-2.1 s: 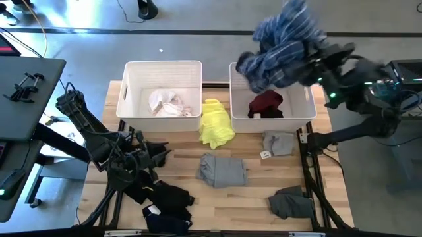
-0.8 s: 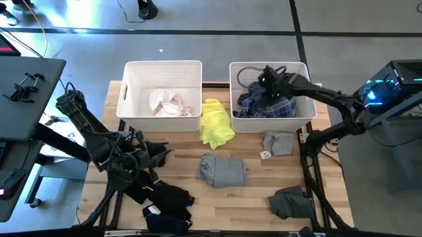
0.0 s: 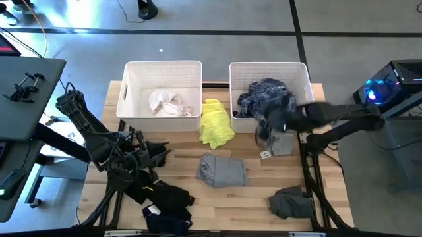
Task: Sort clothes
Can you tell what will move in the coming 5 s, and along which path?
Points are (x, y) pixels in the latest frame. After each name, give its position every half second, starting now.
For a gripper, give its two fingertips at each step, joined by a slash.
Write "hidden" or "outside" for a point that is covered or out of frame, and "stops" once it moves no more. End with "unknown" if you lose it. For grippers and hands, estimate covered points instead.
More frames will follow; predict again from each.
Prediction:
small light gray garment with tag: (278, 144) (278, 144) (276, 144) (251, 146) (231, 150) (230, 159) (227, 160) (218, 151) (199, 125) (180, 100) (177, 92)
robot's left gripper: (169, 143)/(171, 149) (169, 143)/(171, 149) (175, 139)/(177, 145) (194, 150)/(195, 156) (223, 149)/(223, 159) (229, 158)/(226, 169) (230, 166)/(230, 168) (217, 146)/(217, 146) (189, 92)/(189, 92) (166, 80)/(166, 80) (171, 88)/(175, 92)
robot's right gripper: (255, 117)/(260, 110) (266, 156)/(270, 150) (275, 153)/(280, 151) (248, 155)/(248, 154) (237, 155)/(237, 155) (235, 159)/(235, 159) (236, 155)/(236, 153) (244, 145)/(247, 139) (242, 149)/(245, 143) (241, 150)/(244, 145) (241, 154)/(244, 148)

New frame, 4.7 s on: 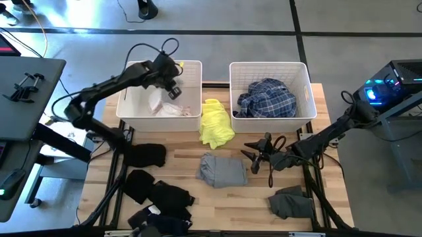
dark gray garment: (291, 203) (291, 203) (291, 203) (291, 203) (291, 203) (291, 203) (262, 184) (247, 147) (260, 101) (267, 84) (266, 97)
large gray garment: (222, 171) (222, 171) (222, 171) (222, 171) (222, 171) (222, 171) (220, 170) (212, 166) stops
robot's left gripper: (172, 83)/(174, 84) (172, 82)/(176, 87) (187, 103)/(188, 110) (192, 137)/(192, 144) (191, 141)/(191, 148) stops
robot's right gripper: (241, 150)/(244, 145) (242, 156)/(244, 150) (233, 168)/(234, 161) (242, 180)/(243, 172) (279, 198)/(283, 190) (283, 207)/(288, 199) (257, 176)/(257, 176) (254, 149)/(254, 149) (272, 84)/(272, 84) (270, 80)/(270, 80) (261, 103)/(264, 100)

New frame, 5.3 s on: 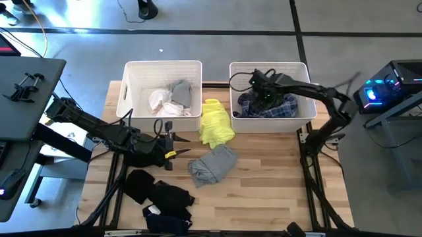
black garment: (171, 196) (171, 196) (171, 196) (171, 196) (177, 193) (188, 188) (197, 184) (202, 180) (203, 169) (223, 137) (263, 90)
navy garment with white tag: (167, 219) (167, 219) (167, 219) (167, 219) (171, 216) (178, 211) (183, 207) stops
robot's left gripper: (190, 142)/(190, 149) (191, 142)/(191, 149) (185, 166)/(183, 173) (172, 179)/(170, 185) (177, 194)/(174, 199) (186, 187)/(185, 187) (202, 180)/(202, 180) (207, 173)/(207, 173) (209, 171)/(209, 171) (194, 163)/(194, 170) (189, 167)/(188, 173)
robot's right gripper: (262, 101)/(266, 97) (258, 95)/(263, 91) (229, 153)/(232, 145) (221, 175)/(222, 167) (222, 170)/(223, 162) (232, 174)/(233, 165) (219, 184)/(220, 176) (205, 183)/(205, 173) (202, 165)/(202, 164) (227, 135)/(227, 135) (285, 71)/(285, 71)

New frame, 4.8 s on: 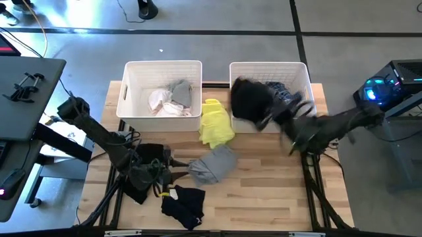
black garment: (251, 100) (280, 76) (276, 83) (272, 91) (269, 97) stops
navy garment with white tag: (183, 207) (183, 207) (183, 207) (183, 207) (183, 207) (183, 207) (183, 207) (189, 196) (196, 185) (196, 181) (205, 168)
robot's left gripper: (189, 166)/(189, 172) (189, 166)/(188, 172) (188, 166)/(188, 172) (186, 165)/(186, 170) (183, 176)/(182, 182) (178, 187)/(176, 193) (181, 205)/(177, 210) (184, 196)/(183, 196) (192, 179)/(192, 179) (195, 174)/(195, 174) (196, 171)/(195, 175)
robot's right gripper: (262, 94)/(262, 94) (289, 71)/(289, 71) (280, 95)/(280, 95) (274, 105)/(280, 101) (269, 91)/(277, 86) (236, 135)/(239, 127) (233, 154)/(235, 144) (234, 163)/(235, 154) (213, 178)/(213, 168) (197, 174)/(198, 165) (202, 163)/(202, 162)

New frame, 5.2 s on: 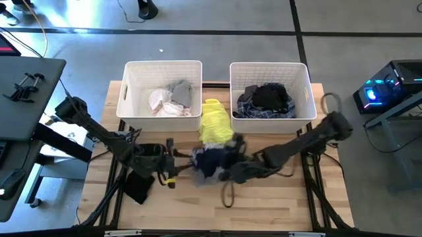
navy garment with white tag: (211, 160) (239, 126) (267, 92) (267, 93) (269, 95) (271, 92) stops
black socks with label: (138, 186) (138, 186) (138, 186) (138, 186) (138, 186) (138, 186) (138, 186) (138, 186) (154, 186) (198, 183) (245, 120)
robot's left gripper: (193, 158)/(193, 165) (192, 160)/(192, 168) (193, 161)/(193, 168) (192, 162)/(191, 169) (191, 162)/(191, 169) (187, 174)/(184, 180) (142, 180)/(142, 186) (142, 184)/(142, 189) (156, 188)/(156, 188) (192, 185)/(192, 185) (239, 123)/(239, 123)
robot's right gripper: (213, 148)/(213, 148) (268, 80)/(269, 80) (281, 83)/(281, 83) (268, 99)/(270, 98) (267, 99)/(272, 93) (270, 85)/(278, 80) (237, 116)/(243, 108) (235, 152)/(235, 141) (245, 180)/(243, 168) (248, 180)/(247, 169) (262, 195)/(259, 182)

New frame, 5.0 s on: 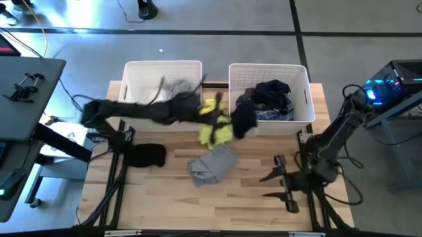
large gray garment: (212, 166) (212, 166) (212, 166) (212, 166) (212, 166) (212, 166) (212, 166) (212, 165) (204, 143) (190, 105) (177, 67)
black socks with label: (245, 120) (255, 107) (265, 94) (268, 89) stops
robot's left gripper: (239, 123)/(239, 123) (264, 91)/(264, 91) (258, 92)/(259, 98) (249, 100)/(248, 109) (235, 166)/(235, 167) (224, 164)/(224, 165) (221, 164)/(221, 173) (210, 164)/(210, 169) (215, 170)/(215, 171) (205, 131)/(205, 131) (167, 60)/(167, 60)

